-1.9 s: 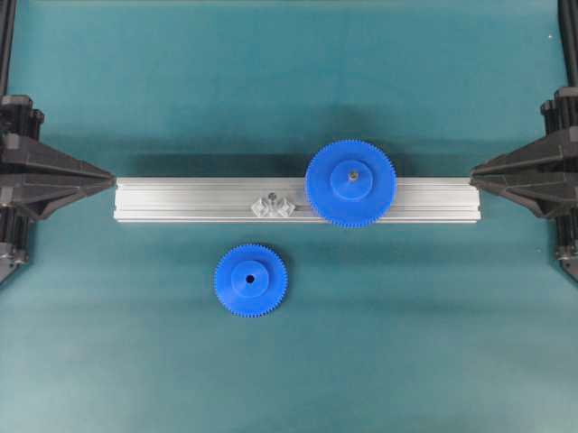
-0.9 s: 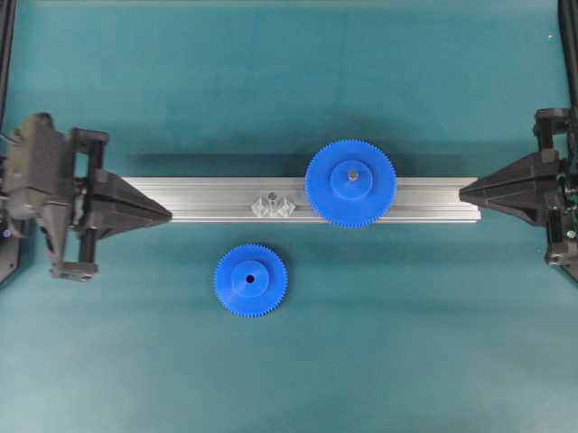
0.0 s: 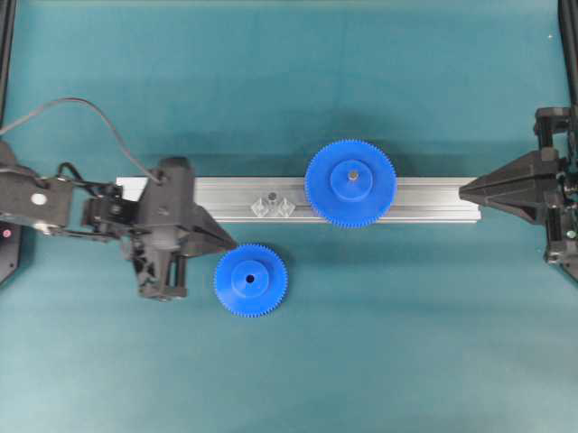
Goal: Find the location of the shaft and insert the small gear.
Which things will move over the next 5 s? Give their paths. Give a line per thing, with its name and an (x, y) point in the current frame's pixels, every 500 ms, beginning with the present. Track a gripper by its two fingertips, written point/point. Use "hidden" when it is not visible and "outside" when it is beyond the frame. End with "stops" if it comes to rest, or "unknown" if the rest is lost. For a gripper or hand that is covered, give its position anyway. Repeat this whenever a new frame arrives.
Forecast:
left gripper: (237, 243)/(237, 247) (248, 254)/(248, 260) (250, 256)/(247, 278) (252, 256)/(247, 287) (253, 258)/(247, 295) (253, 261)/(247, 299) (253, 262)/(248, 299) (253, 262)/(248, 298) (253, 262)/(248, 298) (253, 262)/(249, 297) (256, 257)/(250, 292)

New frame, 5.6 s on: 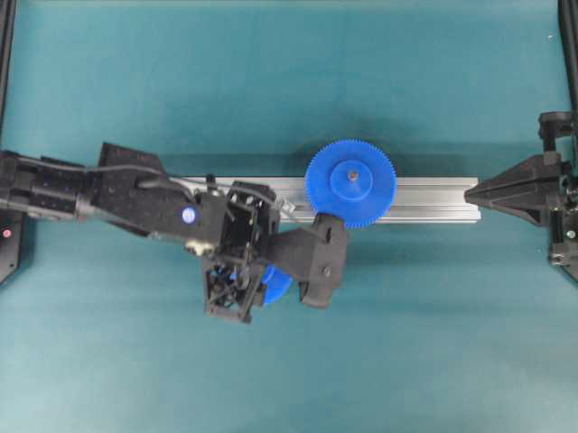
small blue gear: (256, 268) (268, 236) (270, 219) (274, 211) (278, 203) (276, 202) (273, 199) stops
left gripper: (259, 251)/(252, 285) (272, 219)/(264, 253) (273, 201)/(267, 236) (277, 193)/(271, 228) (281, 186)/(275, 220) (278, 185)/(273, 219) (276, 181)/(270, 216) stops

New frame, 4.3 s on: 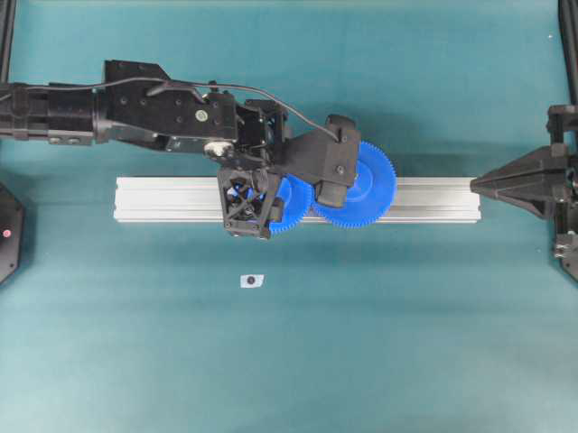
left gripper: (278, 179)/(273, 213) (278, 179)/(273, 213) (278, 179)/(274, 213) (278, 180)/(274, 215) (277, 180)/(274, 216) (275, 171)/(271, 214) (271, 163)/(267, 210) (273, 153)/(270, 202) (262, 150)/(259, 201) (253, 151)/(249, 203) (252, 151)/(248, 203)

